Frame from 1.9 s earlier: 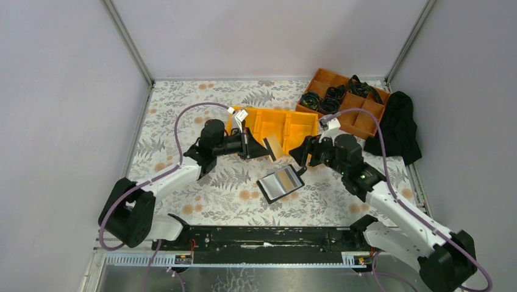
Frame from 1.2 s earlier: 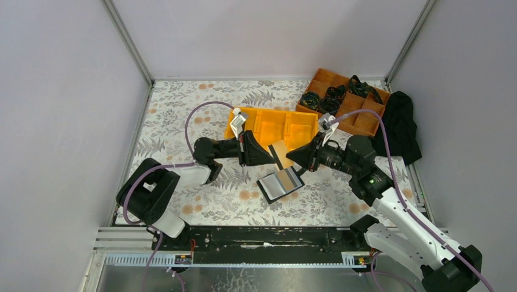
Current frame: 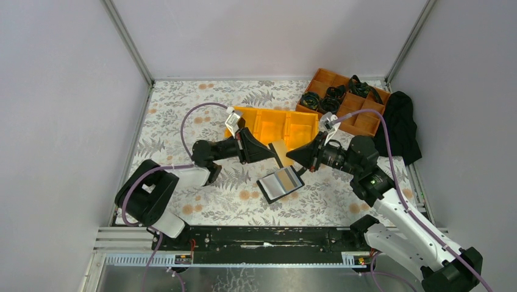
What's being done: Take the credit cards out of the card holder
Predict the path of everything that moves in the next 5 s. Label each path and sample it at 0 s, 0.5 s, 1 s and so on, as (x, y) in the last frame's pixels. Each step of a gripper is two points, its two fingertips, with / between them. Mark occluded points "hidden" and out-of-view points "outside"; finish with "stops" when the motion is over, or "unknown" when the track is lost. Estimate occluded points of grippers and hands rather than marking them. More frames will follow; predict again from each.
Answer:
gold card with black stripe: (280, 154) (282, 156) (285, 148) (284, 146) (281, 134) (263, 117) (251, 112) (245, 117) (240, 121) stops
robot's left gripper: (275, 152)/(275, 152) (278, 155)/(278, 155) (279, 150)/(279, 151) (279, 148)/(279, 148) (275, 137)/(275, 137) (258, 108)/(258, 108) (242, 119)/(242, 119) (240, 110)/(240, 110) (236, 117)/(236, 117) (236, 123)/(236, 123) (239, 122)/(239, 122)
robot's right gripper: (287, 155)/(287, 155) (284, 156)/(284, 156) (287, 149)/(287, 149) (287, 147)/(287, 147) (292, 144)/(303, 138) (295, 148)/(309, 145) (293, 151)/(306, 148) (292, 151)/(306, 148) (292, 154)/(305, 151) stops

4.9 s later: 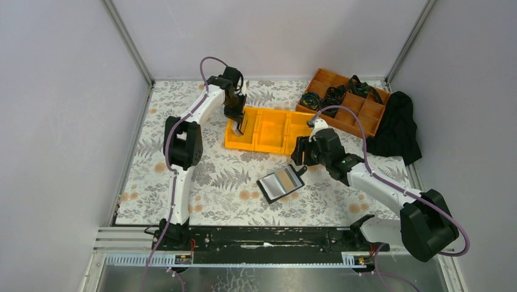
black card holder: (280, 183) (280, 183) (280, 183) (280, 183) (280, 183) (280, 183) (280, 183) (283, 182) (286, 178) (285, 175) (285, 173)
robot's left gripper: (239, 121)/(239, 121) (239, 122)/(239, 122) (237, 122)/(237, 122) (236, 122)/(236, 122) (235, 122)/(237, 122) (227, 108)/(230, 108) (268, 149)/(268, 149) (270, 189)/(270, 189) (274, 185)/(274, 185) (269, 178)/(269, 178) (271, 177)/(271, 177)
robot's right gripper: (291, 155)/(304, 152) (291, 155)/(304, 152) (290, 155)/(304, 153) (290, 155)/(304, 153) (290, 156)/(304, 153) (290, 156)/(303, 153) (289, 156)/(303, 153) (296, 162)/(298, 162) (295, 174)/(299, 174) (300, 174)/(302, 174) (299, 173)/(299, 173)

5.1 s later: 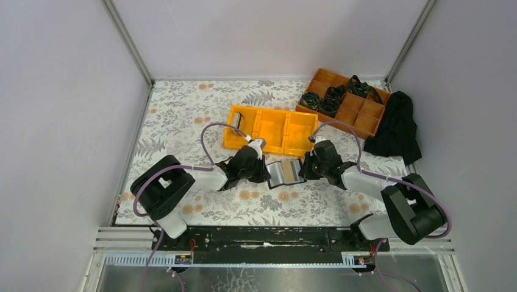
gold card with lettering: hidden hidden (294, 169) (295, 169) (295, 169) (294, 170) (295, 171) (287, 175) (276, 177) stops
robot's left gripper: (271, 177)/(271, 177) (273, 177)/(273, 177) (274, 177)/(274, 177) (275, 177)/(275, 177) (275, 177)/(275, 177) (276, 176)/(276, 176) (276, 176)/(276, 176) (273, 177)/(273, 177) (255, 180)/(255, 180) (262, 181)/(262, 181) (263, 185)/(263, 185)
robot's right gripper: (298, 173)/(298, 173) (285, 172)/(285, 172) (291, 169)/(300, 169) (295, 169)/(305, 169) (297, 168)/(307, 169) (293, 170)/(302, 170) (289, 170)/(297, 170) (277, 177)/(286, 175) (277, 172)/(287, 171) (275, 172)/(284, 172) (273, 173)/(282, 172)

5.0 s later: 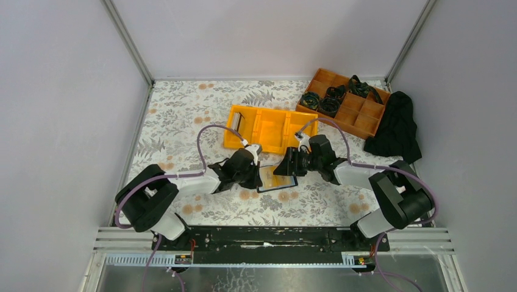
gold card with lettering: (276, 177) (275, 176) (274, 173) (280, 171) (283, 162) (285, 155) (282, 157) stops
robot's left gripper: (263, 185)/(263, 185) (265, 184)/(265, 184) (265, 184)/(265, 184) (268, 183)/(268, 183) (269, 182)/(269, 182) (265, 166)/(279, 173) (272, 158)/(277, 162) (277, 158)/(278, 162) stops
robot's right gripper: (273, 173)/(282, 172) (269, 175)/(277, 175) (273, 176)/(273, 176) (278, 174)/(278, 174) (287, 169)/(287, 169) (292, 156)/(292, 156) (289, 161)/(289, 161) stops

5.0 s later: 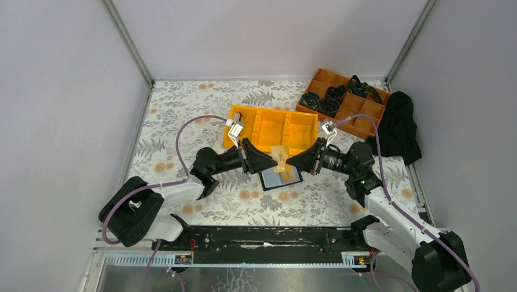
gold card with lettering: (279, 158) (276, 151) (263, 124) (243, 120) (241, 122) stops
robot's left gripper: (278, 160)/(278, 162) (278, 158)/(278, 158) (266, 124)/(266, 124) (240, 119)/(240, 119) (238, 112)/(238, 112) (241, 115)/(241, 115) stops
robot's right gripper: (287, 162)/(287, 162) (287, 161)/(288, 159) (295, 154)/(301, 153) (288, 165)/(293, 165) (281, 155)/(286, 155) (280, 156)/(285, 157) stops

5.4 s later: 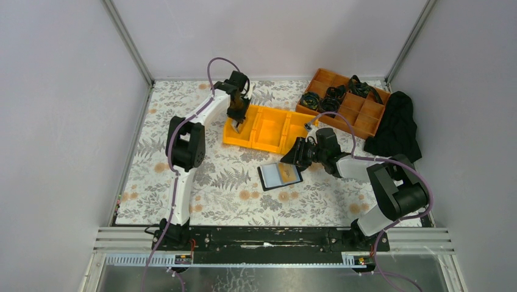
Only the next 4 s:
robot's left gripper: (240, 121)/(240, 121) (239, 120)/(239, 120) (239, 119)/(239, 119) (238, 119)/(238, 119) (237, 118)/(238, 119) (237, 117)/(238, 118) (235, 113)/(237, 113) (242, 114)/(243, 114) (249, 155)/(262, 156)
robot's right gripper: (281, 159)/(286, 160) (281, 159)/(286, 160) (281, 160)/(286, 161) (280, 160)/(285, 161) (280, 160)/(284, 161) (279, 161)/(284, 161) (279, 160)/(284, 161) (279, 158)/(284, 159) (293, 155)/(299, 155)

